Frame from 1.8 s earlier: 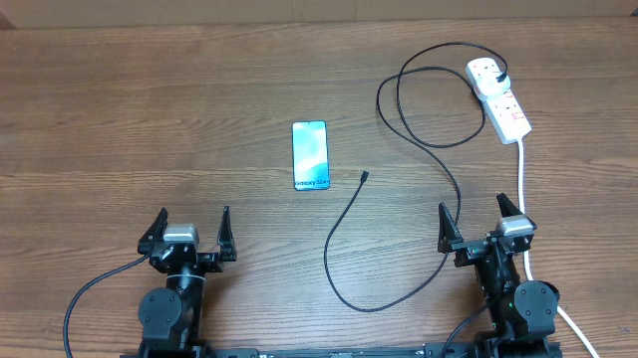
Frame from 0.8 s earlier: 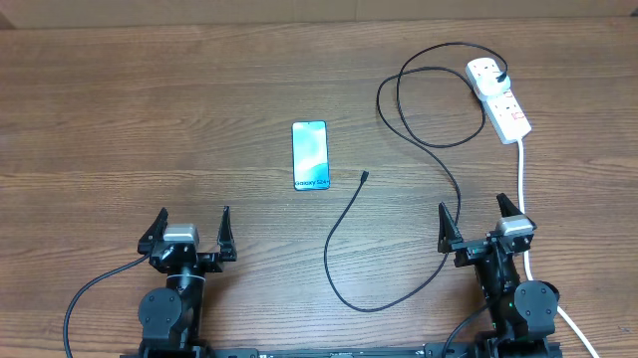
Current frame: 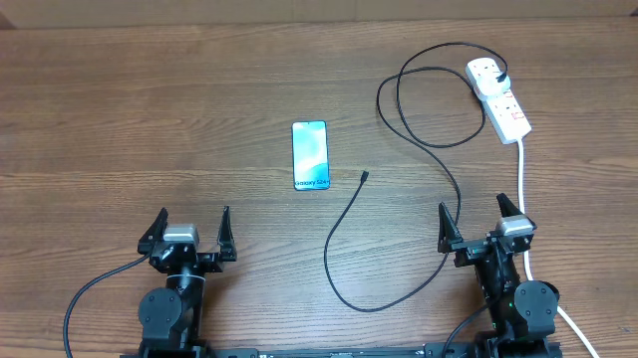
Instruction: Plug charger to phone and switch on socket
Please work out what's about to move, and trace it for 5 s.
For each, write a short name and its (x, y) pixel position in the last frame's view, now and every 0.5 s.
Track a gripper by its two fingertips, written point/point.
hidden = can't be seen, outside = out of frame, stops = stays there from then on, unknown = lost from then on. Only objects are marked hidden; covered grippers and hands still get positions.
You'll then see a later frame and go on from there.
robot's left gripper: (168, 210)/(222, 210) (168, 210)/(222, 210) (168, 210)/(222, 210) (168, 210)/(222, 210) (161, 211)/(216, 208) (156, 207)/(213, 204) (121, 196)/(191, 190) (155, 189)/(229, 211) (159, 120)/(228, 142) (206, 104)/(264, 104) (260, 139)/(314, 128)

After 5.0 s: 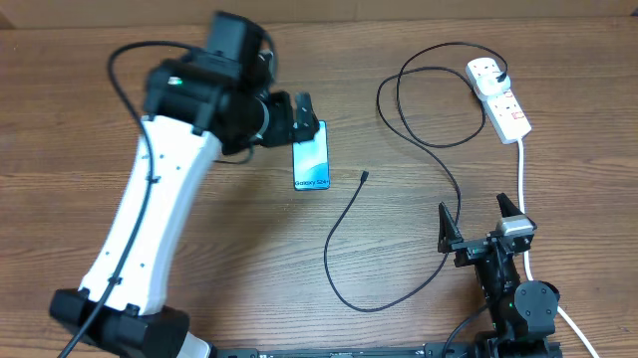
robot's left gripper: (260, 139)/(314, 128) (269, 129)/(323, 119) (273, 137)/(324, 128) (274, 134)/(325, 125) (283, 144)/(330, 141) (285, 147)/(332, 146) (287, 150)/(332, 147) (287, 159)/(331, 155) stops

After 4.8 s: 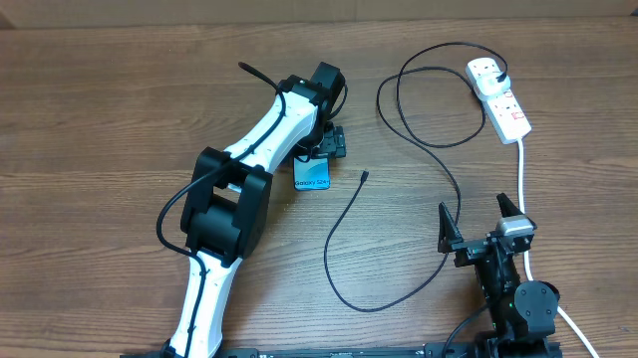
Galaxy smartphone with blue screen: (310, 155) (310, 155) (310, 155) (310, 155) (312, 155) (311, 157) (316, 153) (320, 149) (327, 119) (316, 96) (312, 92)
robot's left gripper: (289, 160)/(332, 155) (290, 160)/(332, 156) (293, 160)/(330, 156) (293, 161)/(329, 157) (294, 162)/(327, 158) (293, 164)/(324, 161) (295, 164)/(325, 160) (309, 160)/(335, 147) (325, 130)/(337, 104) (313, 109)/(315, 76) (309, 106)/(309, 72)
robot's right gripper: (445, 205)/(499, 195) (445, 205)/(499, 195) (445, 205)/(499, 195) (445, 205)/(499, 195) (445, 205)/(499, 195) (445, 205)/(499, 195) (445, 205)/(499, 195) (445, 205)/(499, 195) (445, 205)/(499, 195) (445, 205)/(499, 195) (420, 224)/(471, 191)

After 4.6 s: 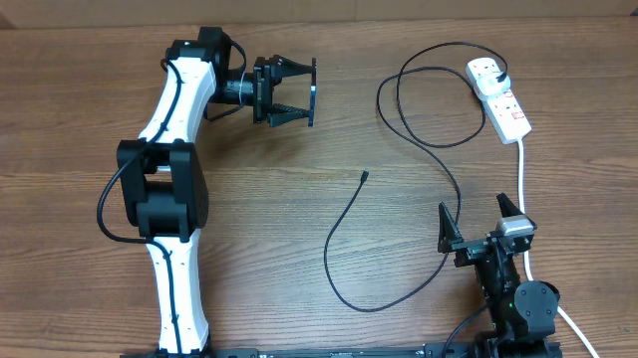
robot's left gripper: (312, 107)/(313, 74) (309, 106)/(309, 72) (309, 106)/(309, 72) (309, 106)/(310, 72) (308, 113)/(312, 80) (316, 117)/(321, 84) (318, 118)/(324, 85) (322, 119)/(328, 87) stops
robot's right gripper: (445, 205)/(499, 195) (420, 236)/(471, 195) (425, 179)/(470, 144) (361, 132)/(389, 129) (309, 106)/(361, 105) (305, 107)/(353, 111) (310, 109)/(343, 112) (315, 107)/(343, 110) (319, 108)/(341, 110) (321, 109)/(339, 111) (322, 107)/(336, 108)

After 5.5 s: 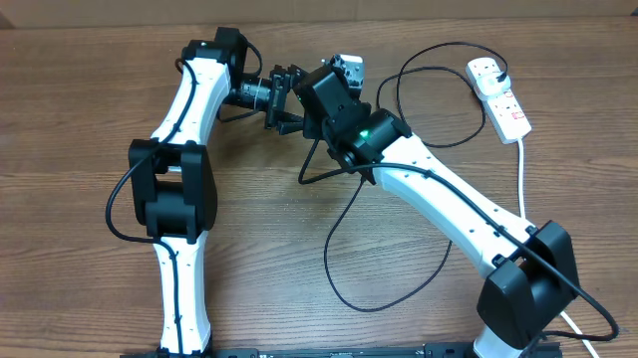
Galaxy smartphone with blue screen: hidden hidden hidden hidden hidden (342, 42) (331, 46) (327, 50) (319, 50) (311, 52) (313, 48)
robot's left gripper: (322, 121)/(329, 89) (323, 121)/(330, 89) (323, 121)/(330, 89) (322, 118)/(331, 79) (288, 105)/(298, 71) (248, 80)/(279, 52) (294, 62)/(318, 26) (301, 56)/(317, 25) (304, 54)/(311, 25) (309, 54)/(312, 27) (309, 51)/(312, 31)
robot's right gripper: (323, 108)/(334, 109) (326, 109)/(331, 109) (328, 110)/(331, 110) (331, 113)/(331, 113) (344, 87)/(344, 87) (357, 42)/(357, 42) (346, 51)/(346, 51) (339, 55)/(339, 55) (331, 53)/(331, 53) (322, 56)/(322, 56) (322, 55)/(322, 55)

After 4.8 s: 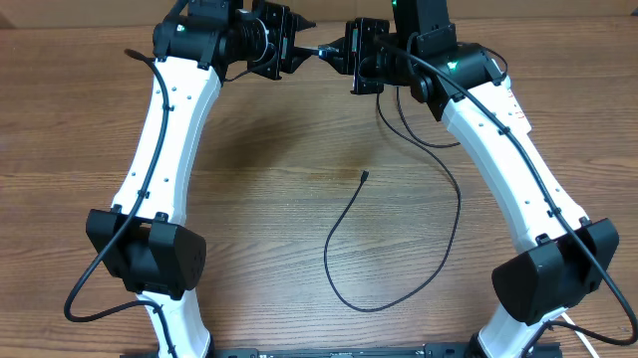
Galaxy smartphone with blue screen: (312, 51) (316, 45) (319, 42) (303, 50) (273, 65) (243, 79) (238, 80) stops
robot's left gripper: (309, 51)/(312, 30) (310, 45)/(311, 36) (310, 40)/(310, 40) (253, 49)/(253, 49) (225, 63)/(225, 63) (235, 68)/(235, 68) stops
robot's right gripper: (322, 55)/(322, 55) (321, 49)/(321, 53) (316, 37)/(315, 67) (328, 46)/(343, 92) (351, 101)/(391, 129) (346, 173)/(372, 187) (359, 186)/(381, 196) (359, 182)/(377, 188) (360, 178)/(373, 183) stops

